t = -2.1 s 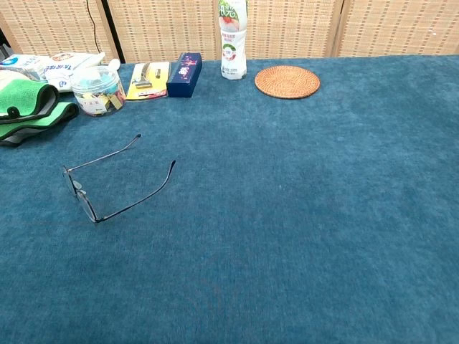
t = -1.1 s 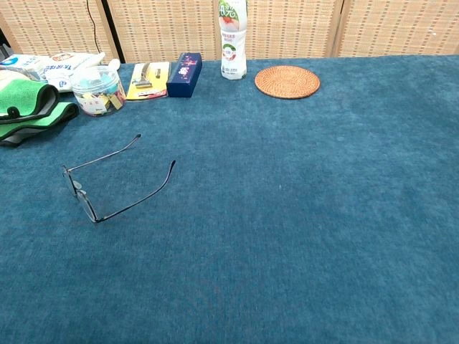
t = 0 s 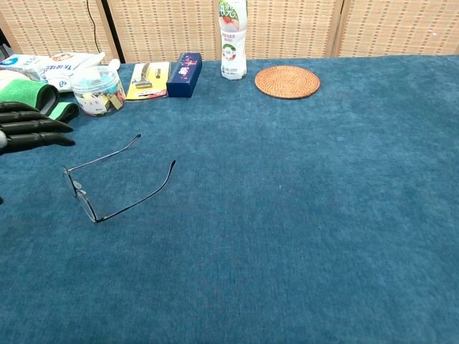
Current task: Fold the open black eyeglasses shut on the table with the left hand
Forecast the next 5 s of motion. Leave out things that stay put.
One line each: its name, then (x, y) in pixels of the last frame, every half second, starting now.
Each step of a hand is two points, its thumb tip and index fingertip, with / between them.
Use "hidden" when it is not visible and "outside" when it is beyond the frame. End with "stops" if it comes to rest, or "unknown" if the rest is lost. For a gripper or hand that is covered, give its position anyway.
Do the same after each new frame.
black eyeglasses: (112, 182) (118, 180) (133, 175) (143, 172) (143, 172) (143, 172) (145, 171) (143, 171) (140, 171) (136, 168) (134, 167)
silver and black robot hand: (1, 201)/(74, 143) (72, 204)/(137, 155) (127, 197)/(187, 151) (133, 190)/(193, 140) (112, 191)/(178, 147) (119, 196)/(185, 158) (129, 200)/(192, 167) (134, 201)/(185, 174) (135, 201)/(169, 182) (127, 203)/(141, 192) (124, 199)/(155, 179)

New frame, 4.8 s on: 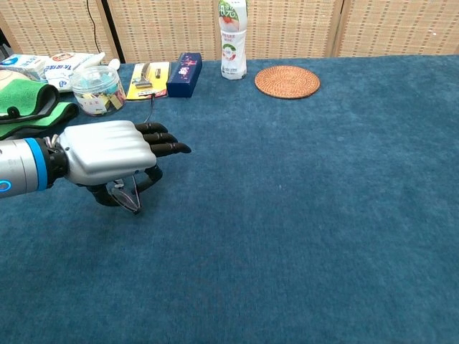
black eyeglasses: (128, 164) (142, 171) (142, 171) (142, 171) (142, 171) (151, 172) (179, 184) (180, 185) (180, 185) (184, 190) (184, 193)
silver and black robot hand: (121, 202)/(133, 191) (127, 195)/(187, 161) (99, 182)/(155, 141) (91, 173)/(141, 123) (92, 163)/(138, 115) (127, 158)/(169, 110) (170, 162)/(212, 113) (147, 157)/(201, 109) (151, 182)/(213, 143) (161, 188)/(225, 156) (158, 194)/(223, 164)

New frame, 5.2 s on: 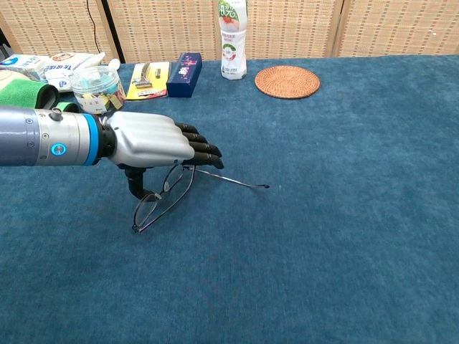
black eyeglasses: (184, 194) (186, 196) (190, 199) (192, 197) (196, 193) (196, 196) (193, 200) stops
silver and black robot hand: (157, 196)/(222, 168) (155, 201)/(217, 173) (163, 199)/(221, 171) (169, 202)/(221, 178) (169, 205)/(215, 184) (169, 205)/(207, 186) (169, 203)/(191, 191) (166, 200)/(191, 183) (153, 185)/(212, 142) (113, 152)/(169, 95) outside

